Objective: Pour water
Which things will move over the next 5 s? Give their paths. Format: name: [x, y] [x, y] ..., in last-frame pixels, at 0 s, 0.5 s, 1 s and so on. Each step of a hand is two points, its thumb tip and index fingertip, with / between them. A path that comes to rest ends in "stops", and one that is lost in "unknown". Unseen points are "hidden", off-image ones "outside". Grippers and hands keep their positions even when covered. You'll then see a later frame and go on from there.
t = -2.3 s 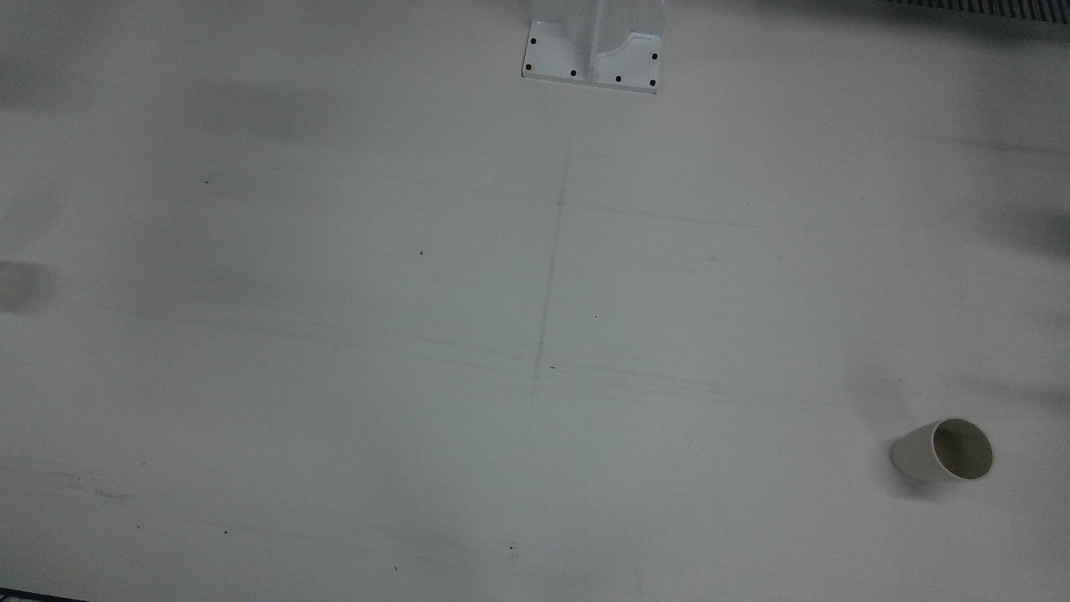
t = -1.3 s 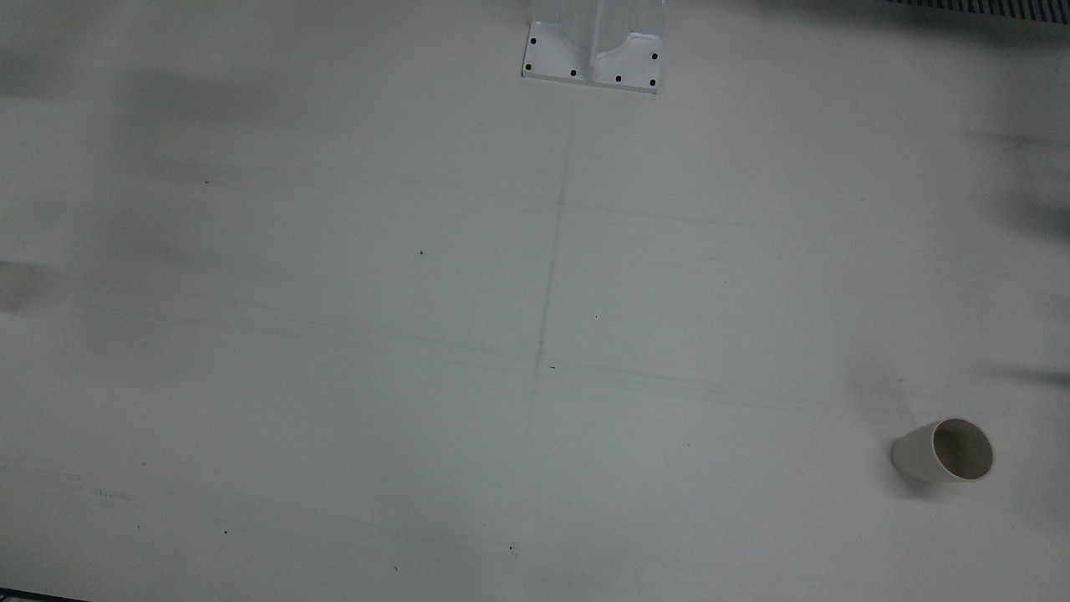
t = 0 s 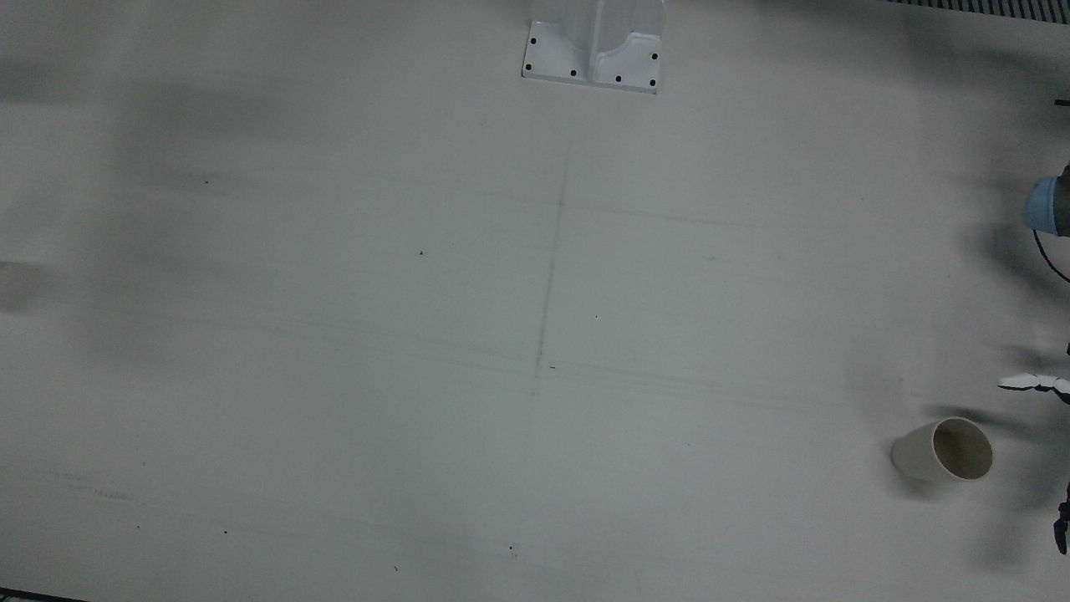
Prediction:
beige paper cup: [943, 451] [943, 451] [942, 451] [940, 451] [934, 445] [928, 437] [921, 430] stops
right robot hand: [1000, 383]/[1062, 552] [953, 393]/[1002, 555] [932, 399]/[962, 537] [918, 406]/[927, 515] [909, 403]/[916, 494] [900, 400]/[909, 474] [891, 396]/[901, 454] [893, 395]/[903, 451] [895, 393]/[905, 450] stops

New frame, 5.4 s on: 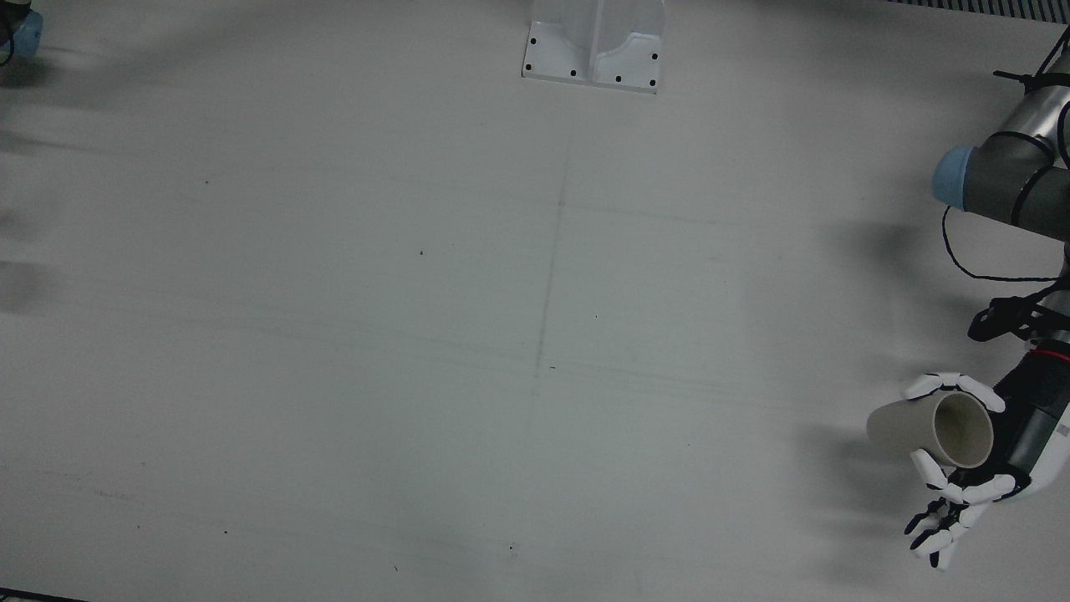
beige paper cup: [931, 428] [931, 428] [931, 428] [934, 428] [937, 428] [941, 428] [951, 427] stops
right robot hand: [906, 395]/[916, 453] [906, 395]/[916, 452] [906, 395]/[916, 452] [910, 395]/[920, 452] [913, 395]/[923, 453] [918, 394]/[928, 453] [928, 393]/[938, 451] stops

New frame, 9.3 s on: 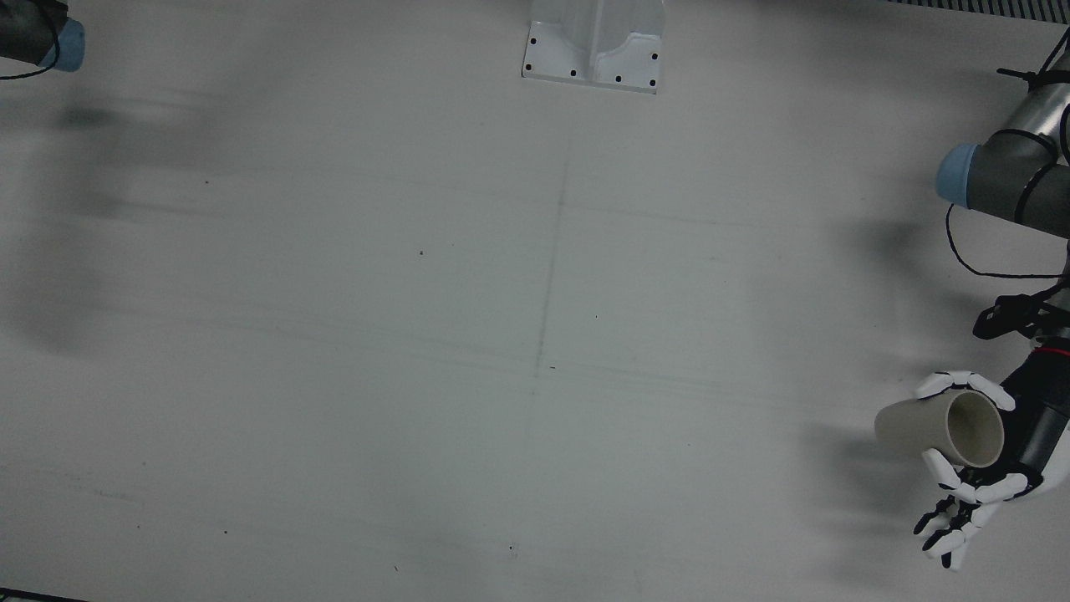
beige paper cup: [941, 428] [873, 431] [737, 384] [640, 345] [582, 319] [525, 294] [604, 340] [692, 390] [789, 406] [885, 422] [938, 434]
right robot hand: [918, 393]/[928, 451] [847, 394]/[854, 454] [711, 349]/[706, 403] [617, 310]/[602, 361] [562, 284]/[543, 334] [508, 257]/[483, 308] [583, 302]/[567, 356] [665, 351]/[659, 408] [760, 369]/[759, 424] [856, 386]/[859, 440] [908, 400]/[915, 454]

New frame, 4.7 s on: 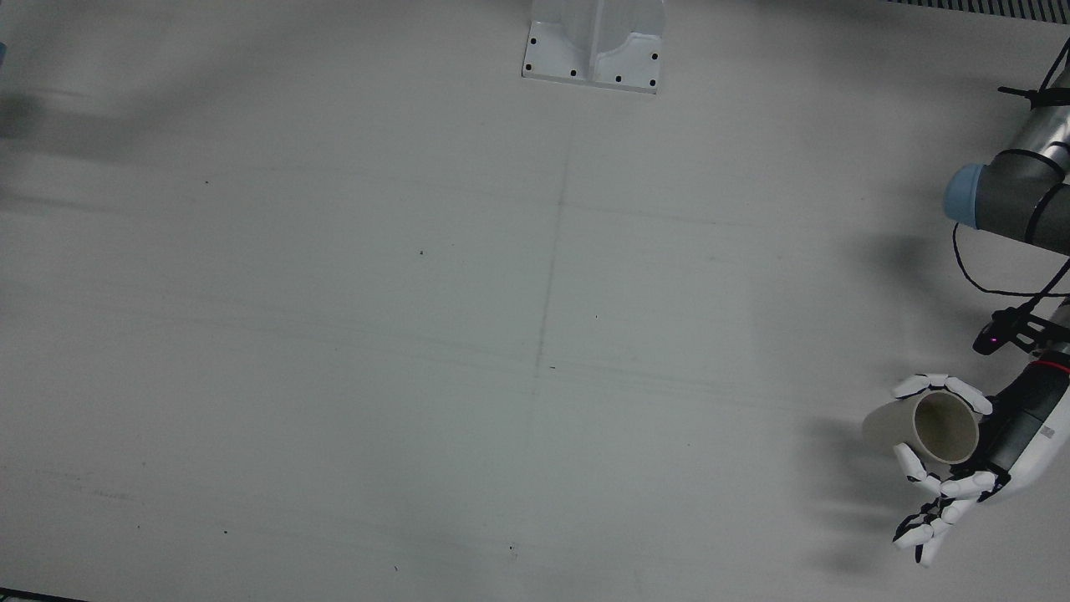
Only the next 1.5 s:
beige paper cup: [923, 428] [948, 438] [972, 448] [981, 474]
right robot hand: [893, 393]/[898, 447] [918, 405]/[926, 460] [944, 418]/[953, 473] [951, 438]/[987, 547]

